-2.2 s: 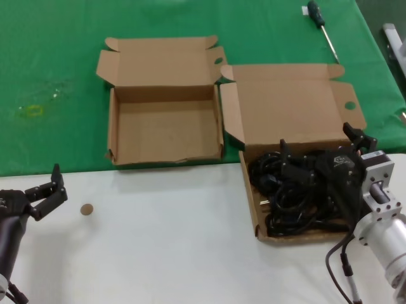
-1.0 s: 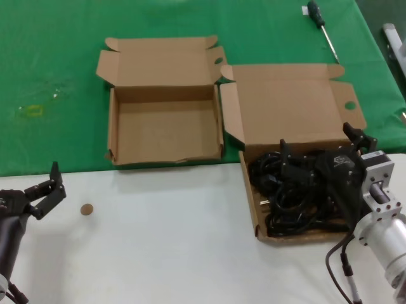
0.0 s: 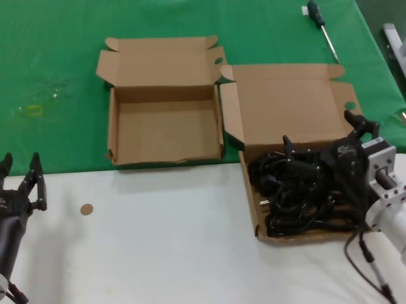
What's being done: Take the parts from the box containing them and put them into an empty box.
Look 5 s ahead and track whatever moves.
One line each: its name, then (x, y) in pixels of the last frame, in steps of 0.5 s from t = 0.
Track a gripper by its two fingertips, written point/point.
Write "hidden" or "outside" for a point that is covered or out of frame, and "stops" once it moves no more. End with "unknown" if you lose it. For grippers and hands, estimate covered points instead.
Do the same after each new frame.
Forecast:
black bundled power cord: (308, 181) (308, 181) (308, 181) (308, 181) (308, 181) (308, 181) (308, 179) (307, 177) (308, 174) (313, 167) (319, 146)
robot's left gripper: (11, 159)/(37, 158) (19, 158)/(30, 157) stops
robot's right gripper: (288, 140)/(347, 115) (295, 144)/(343, 99) (305, 164)/(328, 99) (334, 190)/(326, 124) (342, 199)/(322, 139) (337, 205)/(316, 146) (327, 199)/(307, 145) (320, 192)/(305, 153) (314, 184)/(305, 164) (317, 180)/(314, 169) (322, 151)/(320, 140)

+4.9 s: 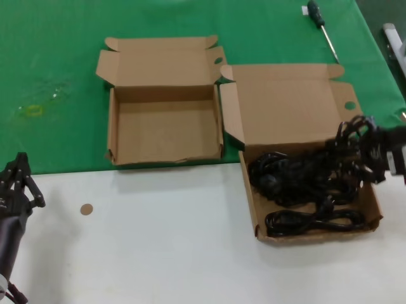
black bundled power cord: (324, 156) (280, 125) (227, 115) (197, 117) (179, 120) (171, 124) (171, 127) stops
robot's right gripper: (325, 159)/(323, 148) (287, 123)/(287, 112) (230, 112)/(230, 101) (194, 114)/(194, 102) (181, 122)/(180, 111) (172, 126)/(171, 115) (176, 129)/(175, 112) (180, 134)/(178, 102) (192, 137)/(192, 84) (196, 139)/(199, 77) (192, 139)/(208, 78)

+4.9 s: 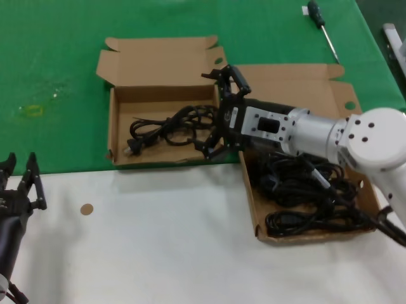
robot's left gripper: (18, 158)/(30, 157) (9, 160)/(38, 158) outside/(52, 162) outside/(56, 164) stops
robot's right gripper: (192, 139)/(205, 78) (196, 137)/(226, 81) (213, 135)/(257, 90) (243, 137)/(297, 104) (281, 143)/(341, 125) (286, 144)/(346, 128) stops

